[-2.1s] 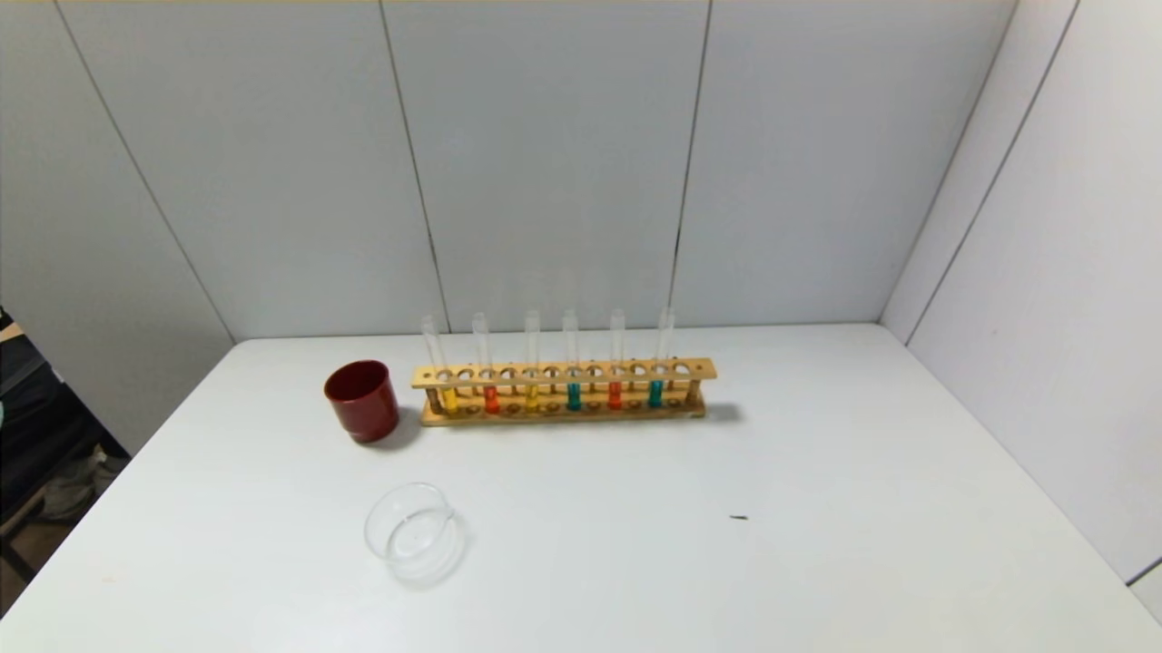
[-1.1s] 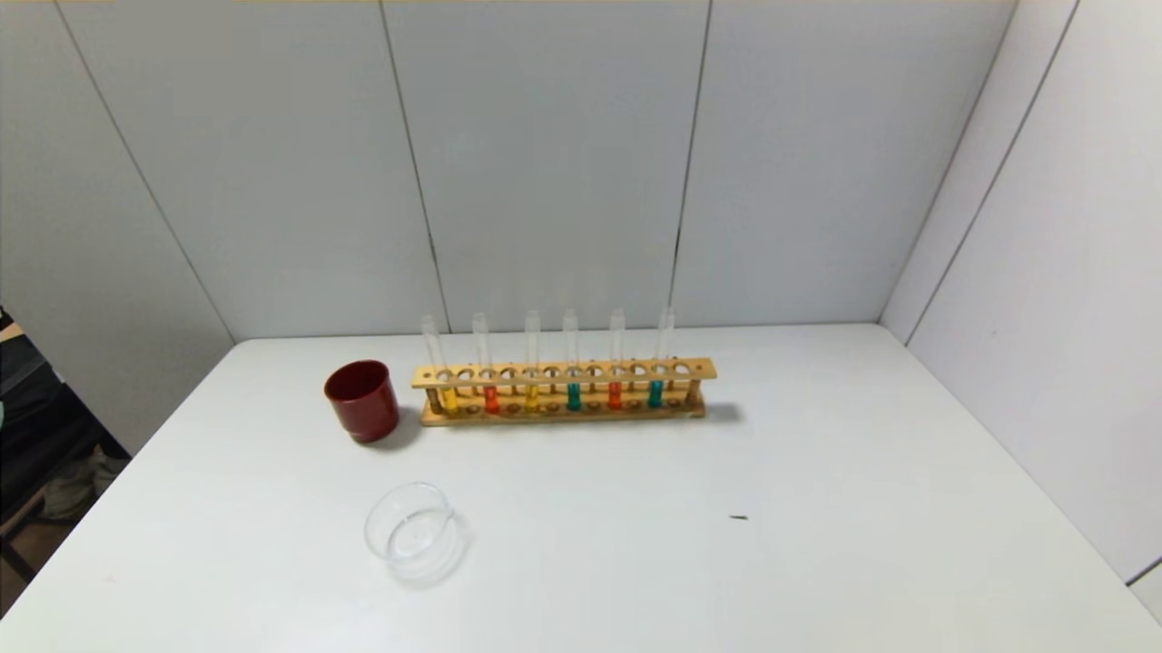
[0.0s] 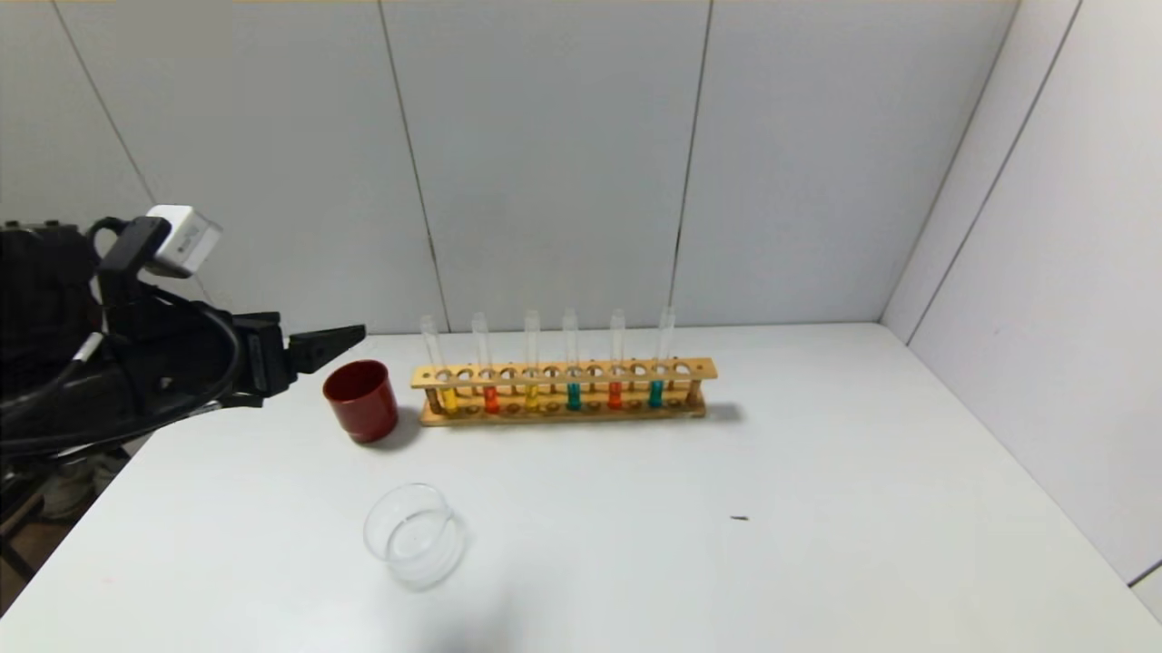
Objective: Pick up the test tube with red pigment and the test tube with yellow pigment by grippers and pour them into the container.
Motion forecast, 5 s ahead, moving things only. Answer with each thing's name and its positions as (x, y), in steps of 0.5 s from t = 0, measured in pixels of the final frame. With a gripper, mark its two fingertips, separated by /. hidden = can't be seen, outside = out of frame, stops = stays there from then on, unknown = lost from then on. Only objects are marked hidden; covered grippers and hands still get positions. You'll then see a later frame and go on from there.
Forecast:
test tube with yellow pigment: (439, 365) (439, 365) (439, 365) (439, 365) (439, 364) (426, 340) (388, 285) (343, 336) (333, 381) (332, 382) (325, 373)
robot's left gripper: (274, 313)/(354, 322) (336, 325)/(411, 334) (371, 332)/(441, 339) (393, 332)/(458, 339) (421, 335)/(442, 338) (423, 324)/(433, 325) (383, 229)/(396, 230) (334, 296)/(348, 297) (310, 354)/(324, 356) (328, 362)/(339, 371) (340, 349)/(346, 361)

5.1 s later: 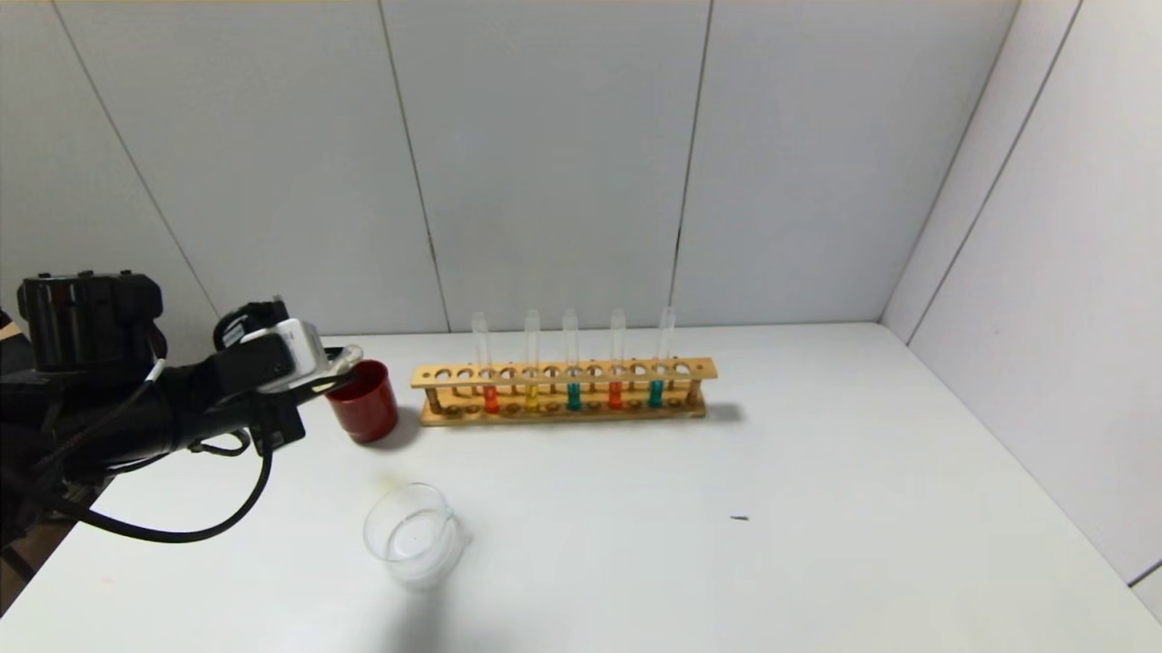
test tube with yellow pigment: (323, 370) (332, 390) (332, 399) (350, 402) (363, 404) (356, 408) (374, 416) (376, 406) (375, 400) (375, 385) (375, 369)
robot's left gripper: (344, 353)/(349, 366) (350, 378)/(351, 391) (348, 397)/(346, 411) (364, 413)/(361, 426) (377, 409)/(375, 421) (364, 418)/(361, 428) (388, 430)/(383, 440) (387, 420)/(381, 429) (388, 417)/(382, 425) (384, 402)/(378, 409) (387, 387)/(380, 393)

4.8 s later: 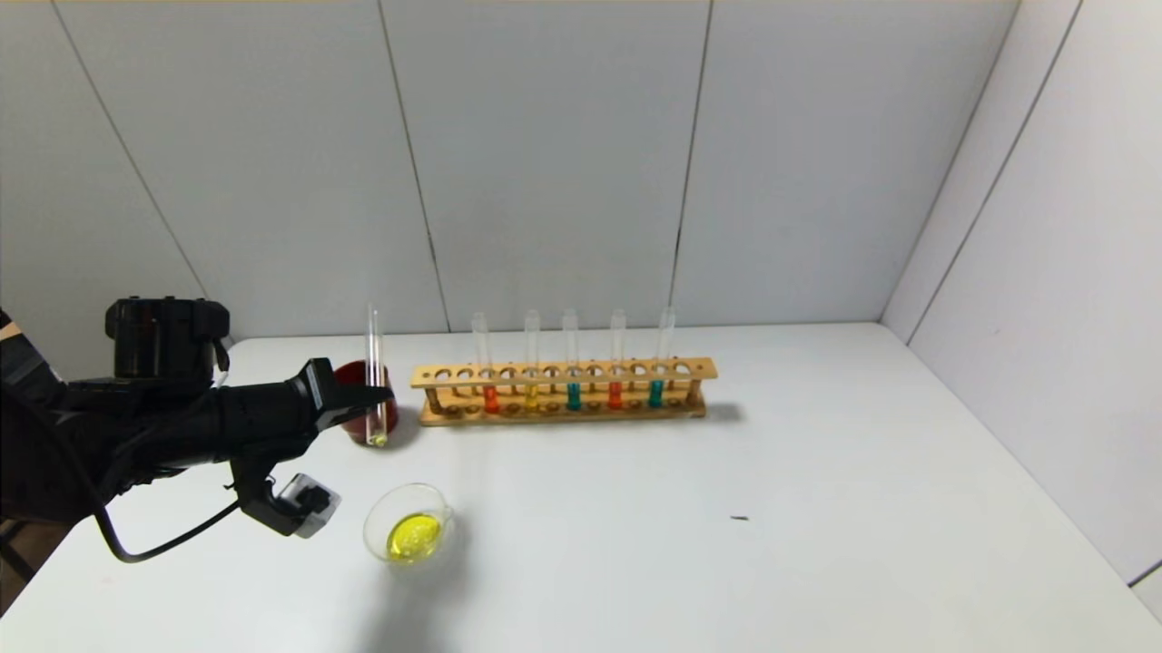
test tube with yellow pigment: (376, 377) (374, 358) (361, 344) (344, 333) (327, 321) (316, 298) (328, 308) (347, 331) (361, 352) (368, 364) (374, 374)
robot's left gripper: (385, 393)/(379, 400) (386, 378)/(379, 384) (372, 363)/(364, 367) (364, 383)/(356, 390) (323, 313)/(327, 327) (297, 258)/(309, 264) (317, 267)/(328, 271) (340, 294)/(350, 297) (359, 314)/(368, 317) (364, 329)/(375, 333) (345, 324)/(393, 339)

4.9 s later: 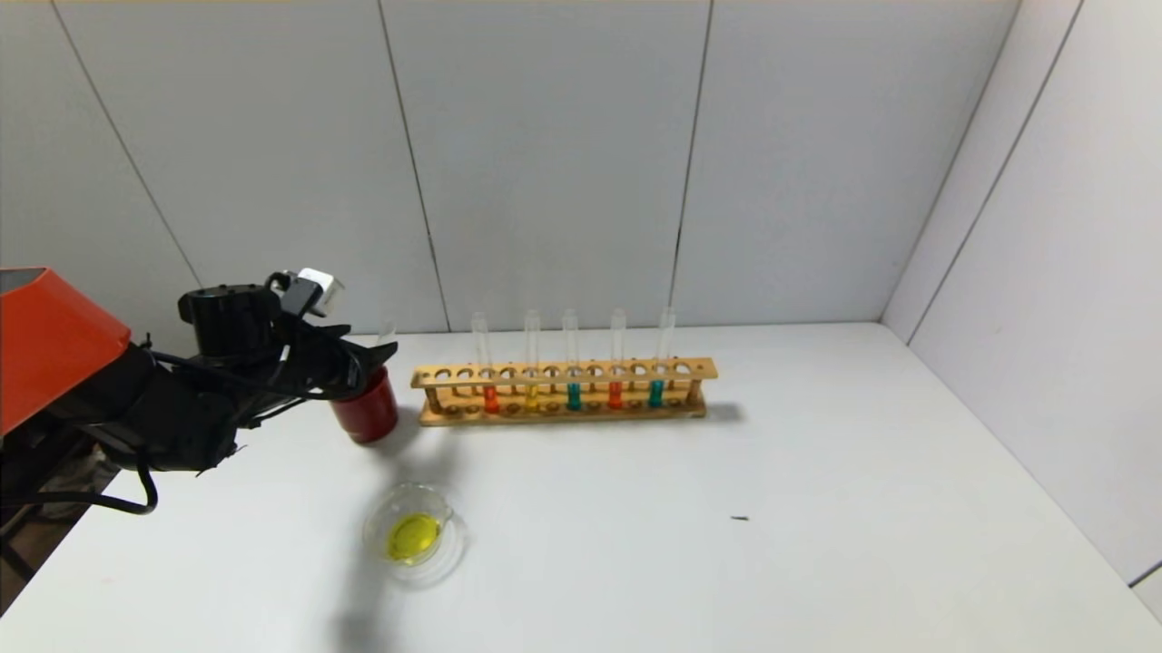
test tube with red pigment: (485, 363) (485, 363) (485, 363) (485, 363) (485, 363) (484, 363) (483, 363) (482, 359) (476, 321) (440, 244) (396, 260)
robot's left gripper: (348, 326)/(391, 339) (321, 277)/(389, 298) (366, 290)/(436, 323) (397, 309)/(464, 345) (431, 312)/(492, 341) (447, 327)/(499, 348) (479, 326)/(491, 331) (483, 323)/(492, 327) (470, 280)/(480, 283) (435, 197)/(446, 200) (379, 217)/(392, 222)

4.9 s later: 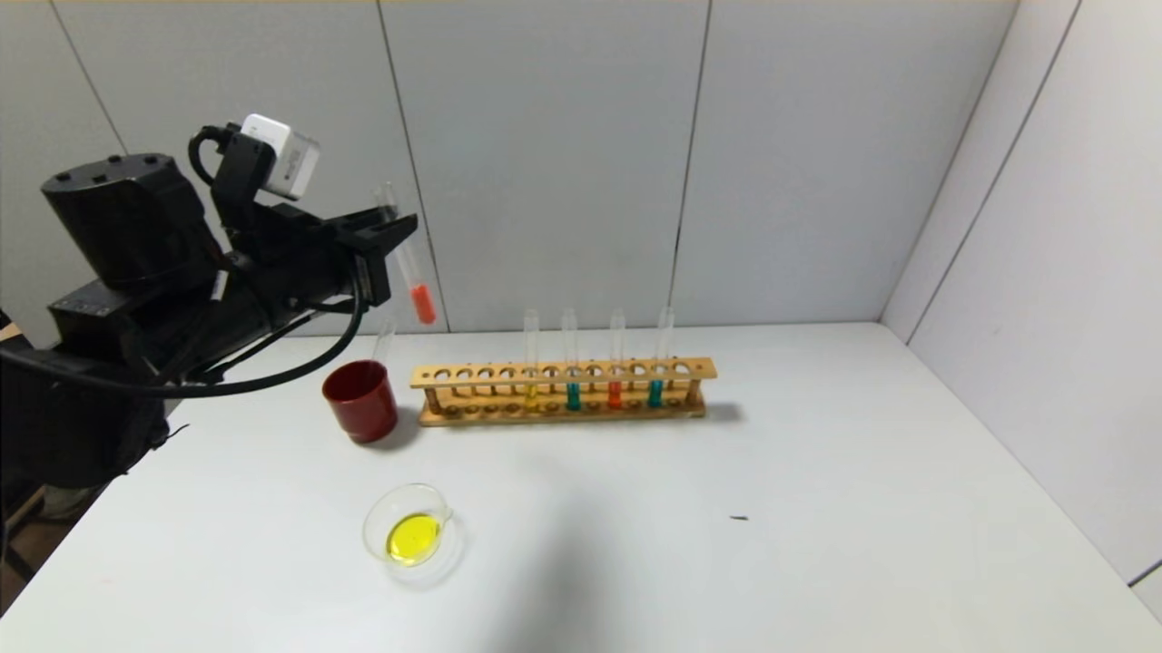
test tube with red pigment: (407, 254) (328, 303) (333, 366) (320, 404) (324, 445) (335, 429) (352, 411) (351, 401) (347, 395) (350, 390) (357, 389)
robot's left gripper: (393, 205)/(405, 209) (331, 270)/(342, 282) (357, 339)/(362, 354) (347, 402)/(349, 416) (344, 439)/(344, 454) (356, 432)/(355, 445) (373, 422)/(372, 434) (374, 414)/(372, 425) (366, 409)/(364, 420) (369, 405)/(366, 415) (376, 404)/(373, 413)

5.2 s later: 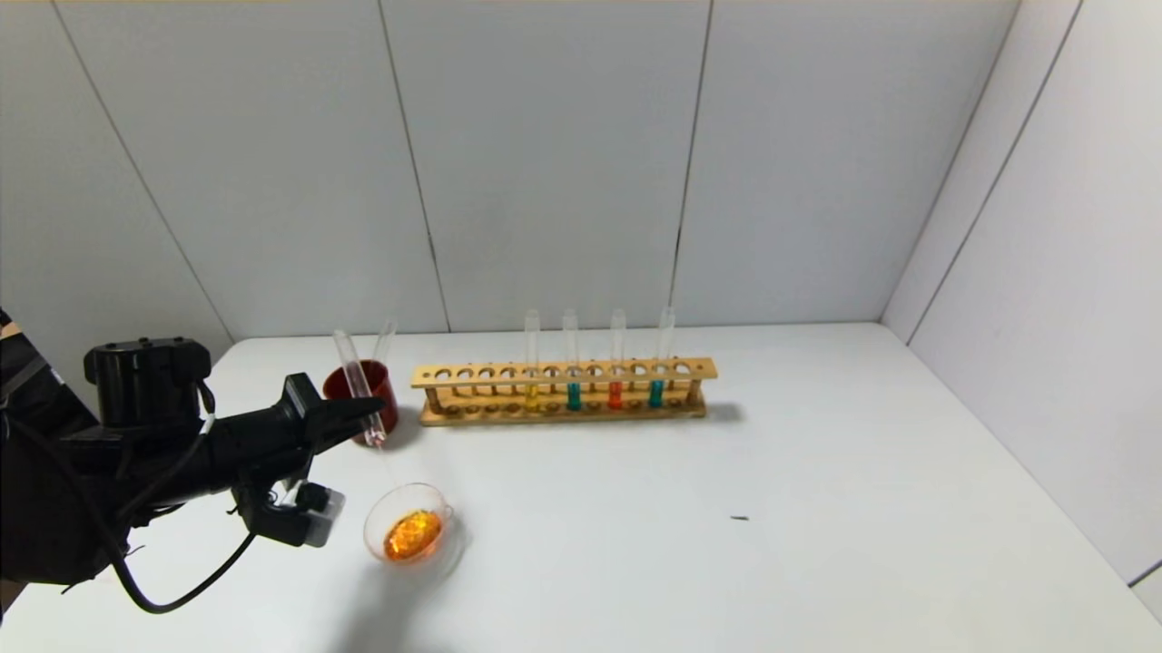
test tube with red pigment: (360, 388) (355, 367) (351, 346) (348, 329) (335, 320) (304, 307) (303, 301) (342, 336) (360, 355) hidden hidden
robot's left gripper: (379, 403)/(376, 413) (380, 398)/(377, 407) (370, 367)/(366, 375) (372, 358)/(368, 365) (362, 344)/(359, 352) (282, 266)/(289, 280) (288, 266)/(302, 273) (329, 291)/(342, 294) (362, 301)/(374, 304) (363, 317)/(374, 319) (347, 312)/(383, 319)

